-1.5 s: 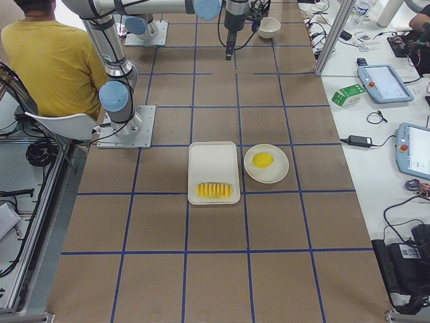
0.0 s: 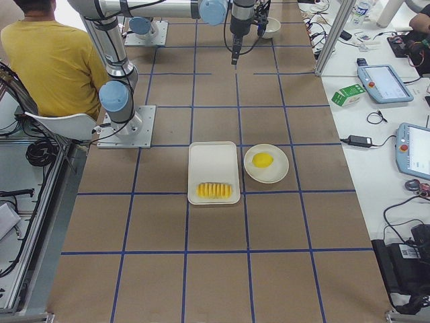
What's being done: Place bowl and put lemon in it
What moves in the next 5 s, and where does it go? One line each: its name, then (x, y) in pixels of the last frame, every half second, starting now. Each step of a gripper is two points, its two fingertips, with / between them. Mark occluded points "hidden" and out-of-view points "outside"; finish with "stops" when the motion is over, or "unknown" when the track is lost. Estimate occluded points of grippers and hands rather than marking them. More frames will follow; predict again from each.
yellow lemon: (263, 160) (263, 160) (263, 160) (263, 160) (263, 160) (261, 159) (260, 157) (258, 139) (255, 113) (252, 97) (249, 81)
left gripper: (234, 65)/(234, 60) (247, 94)/(247, 88) (260, 122)/(259, 116) (266, 144)/(265, 137) (272, 163)/(271, 155) (271, 163)/(269, 155) (270, 162)/(268, 154) (267, 144)/(265, 137) (263, 118)/(262, 111) (259, 102)/(258, 95) (255, 86)/(255, 79)
right gripper: outside outside (268, 20)/(268, 16) (267, 23)/(267, 19) (266, 25)/(266, 21) (265, 29)/(265, 26) (265, 33)/(265, 30) (255, 39)/(255, 36) (242, 46)/(242, 43) outside outside

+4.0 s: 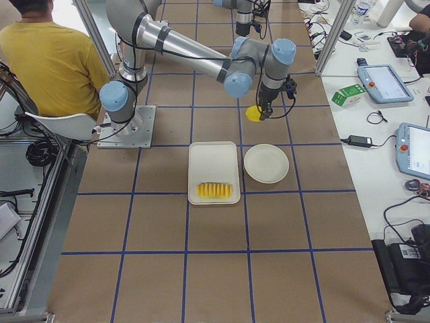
yellow lemon: (255, 114) (252, 98) (249, 81) (246, 68) (244, 62) (243, 59) (242, 63) (241, 67) stops
left gripper: (263, 118)/(262, 111) (259, 102)/(258, 95) (256, 86)/(255, 79) (252, 72)/(252, 66) (250, 66)/(250, 60) (249, 62)/(248, 57) (247, 66)/(247, 61) (246, 69)/(245, 64) (246, 71)/(245, 64) (244, 66)/(243, 60) (241, 65)/(241, 60)

